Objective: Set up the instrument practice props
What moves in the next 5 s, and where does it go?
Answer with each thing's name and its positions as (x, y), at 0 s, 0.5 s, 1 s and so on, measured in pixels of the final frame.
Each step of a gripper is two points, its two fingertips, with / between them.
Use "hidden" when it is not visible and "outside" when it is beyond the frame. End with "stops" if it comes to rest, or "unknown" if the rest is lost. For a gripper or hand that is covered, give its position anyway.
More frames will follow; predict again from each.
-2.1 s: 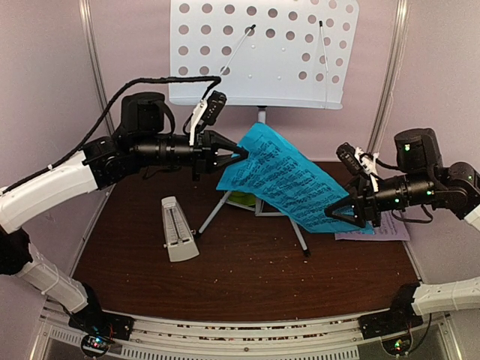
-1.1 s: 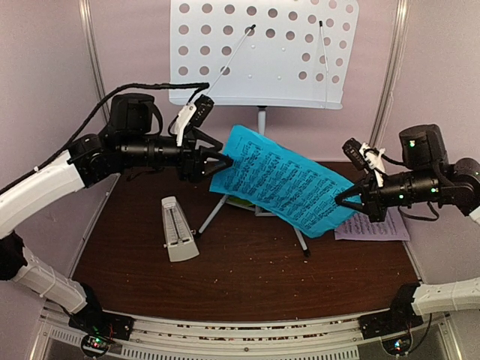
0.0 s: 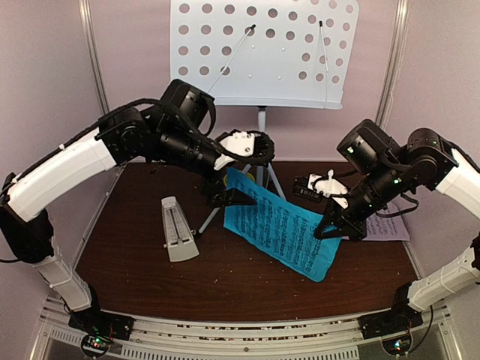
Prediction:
blue sheet music: (280, 228) (268, 235) (271, 220) (279, 167) (276, 146) (271, 148) (299, 135) (311, 109) (335, 66) (330, 54) (325, 42)
robot's left gripper: (258, 164)/(255, 204) (260, 199)/(256, 217) (261, 211)/(261, 211) (253, 143)/(253, 143) (259, 99)/(259, 99) (263, 99)/(263, 99) (266, 117)/(266, 117) (267, 117)/(267, 118) (245, 67)/(257, 78) (231, 33)/(255, 48) (237, 37)/(254, 51)
robot's right gripper: (316, 236)/(316, 236) (315, 232)/(315, 231) (313, 229)/(320, 203) (360, 182)/(377, 158) (342, 192)/(360, 170) (323, 170)/(344, 148) (347, 125)/(354, 119) (341, 120)/(341, 120) (370, 58)/(370, 58) (358, 45)/(358, 45) (354, 32)/(354, 32)

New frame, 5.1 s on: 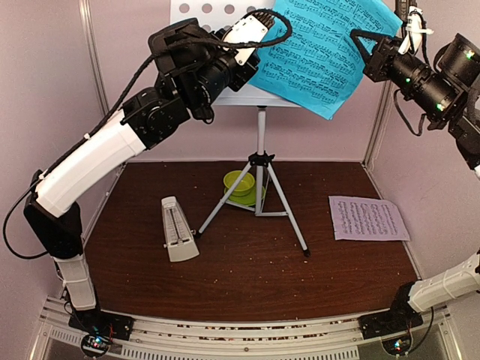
blue sheet music: (324, 40) (323, 38) (320, 37) (318, 33) (306, 31) (277, 28) (251, 25) (232, 33) (225, 36) (225, 38) (224, 41)
robot's left gripper: (236, 37)/(252, 51) (241, 45)/(244, 48) (247, 45)/(248, 45) (242, 40)/(242, 40) (243, 38)/(243, 38) (251, 41)/(251, 42) (253, 44)/(254, 45) (252, 44)/(252, 45) (252, 44)/(252, 45) (246, 41)/(260, 54) (243, 34)/(265, 58)
robot's right gripper: (353, 32)/(353, 32) (352, 29)/(353, 29) (352, 27)/(352, 27) (343, 19)/(344, 19) (355, 18)/(355, 18) (309, 6)/(310, 6) (279, 3)/(279, 3) (253, 13)/(254, 12) (243, 15)/(262, 2) (239, 14)/outside (243, 15)/outside

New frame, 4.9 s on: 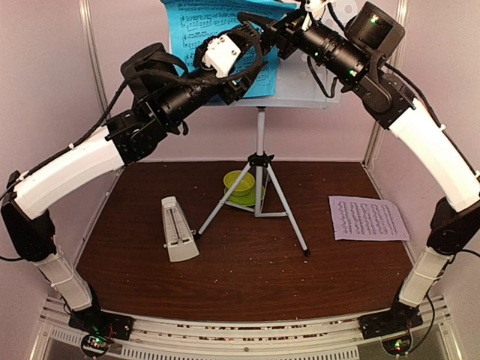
blue sheet music: (225, 42) (222, 39) (223, 39) (223, 39) (222, 39) (220, 38) (221, 37) (215, 35) (214, 34) (216, 36) (217, 40)
robot's left gripper: (244, 39)/(266, 63) outside/(236, 4) outside/(231, 0) outside (147, 16)/(170, 17) (172, 36)/(187, 34) (189, 42)/(199, 37) (185, 37)/(194, 32) (185, 36)/(190, 32) (189, 37)/(192, 34) (181, 43)/(191, 36)
robot's right gripper: (240, 15)/outside (265, 18)/outside (286, 26)/(319, 17) (332, 19)/(358, 29) (344, 28)/(357, 43) (334, 34)/(337, 49) (328, 36)/(329, 51) (330, 35)/(328, 48) (331, 36)/(328, 45) (336, 39)/(334, 45) (339, 36)/(334, 54)

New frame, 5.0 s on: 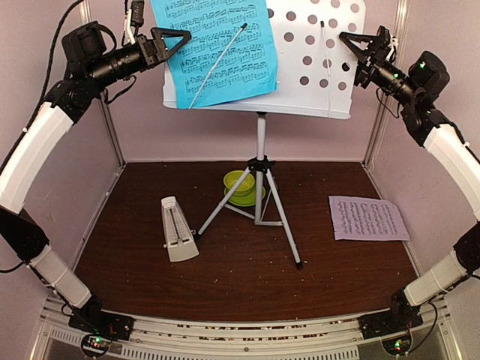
robot's left gripper: (178, 44)/(190, 36) (164, 46)/(179, 39) (152, 67)/(170, 61) (160, 76)/(180, 72) (162, 84)/(186, 84) (150, 75)/(177, 75) (140, 74)/(167, 76) (113, 100)/(138, 94) (124, 129)/(149, 121) (133, 143)/(158, 137) (136, 145)/(161, 139)
robot's right gripper: (341, 35)/(335, 53) (348, 49)/(347, 68) (363, 64)/(366, 79) (367, 65)/(368, 75) (356, 71)/(358, 81) (354, 72)/(357, 82) (357, 71)/(360, 82) (382, 96)/(389, 112) (360, 185)/(375, 197) (337, 212)/(355, 217) (329, 223)/(344, 224)

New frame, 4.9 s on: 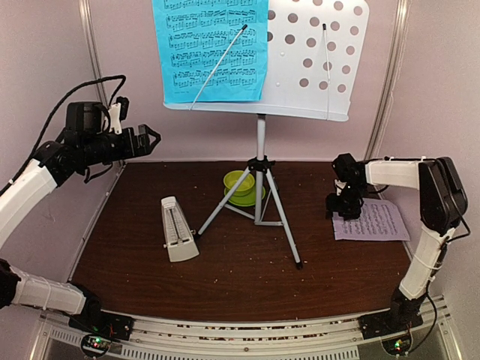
purple sheet music: (367, 218) (367, 218) (366, 221) (358, 227) (353, 229) (353, 229) (352, 231) (353, 234) stops
robot's left gripper: (135, 144)/(160, 138) (136, 140)/(161, 135) (134, 137)/(159, 132) (134, 136)/(159, 132) (133, 133)/(159, 127) (133, 131)/(158, 126) (135, 131)/(160, 127) (140, 132)/(166, 129) (149, 135)/(174, 137) (158, 143)/(183, 148) (161, 143)/(186, 148)
robot's right gripper: (328, 217)/(345, 219) (328, 221)/(342, 220) (321, 226)/(334, 227) (306, 238)/(320, 240) (318, 228)/(336, 228) (316, 248)/(331, 246) (317, 248)/(320, 248) (321, 252)/(322, 252) (328, 238)/(329, 238) (340, 214)/(356, 221) (334, 213)/(350, 223)

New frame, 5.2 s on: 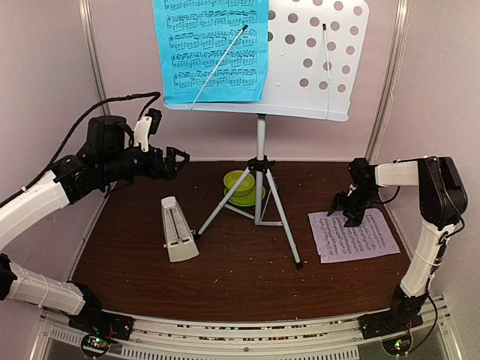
purple sheet music: (353, 235) (312, 232) (311, 228) (311, 228) (311, 228) (303, 229) (285, 227) (273, 229) (264, 234) (256, 238) (256, 238)
robot's left gripper: (164, 153)/(189, 158) (165, 178)/(190, 179) (166, 179)/(191, 180) (167, 180)/(192, 182) (171, 180)/(196, 182) (171, 176)/(197, 179) (172, 174)/(197, 177) (171, 174)/(197, 176) (167, 171)/(192, 174) (163, 179)/(188, 183) (161, 186)/(185, 190)
robot's right gripper: (328, 215)/(344, 225) (287, 215)/(301, 228) (329, 193)/(341, 206) (341, 197)/(356, 205) (340, 205)/(355, 214) (331, 208)/(343, 218) (309, 218)/(323, 232) (298, 212)/(311, 231) (285, 200)/(291, 215) (281, 206)/(290, 218) (275, 205)/(284, 214)

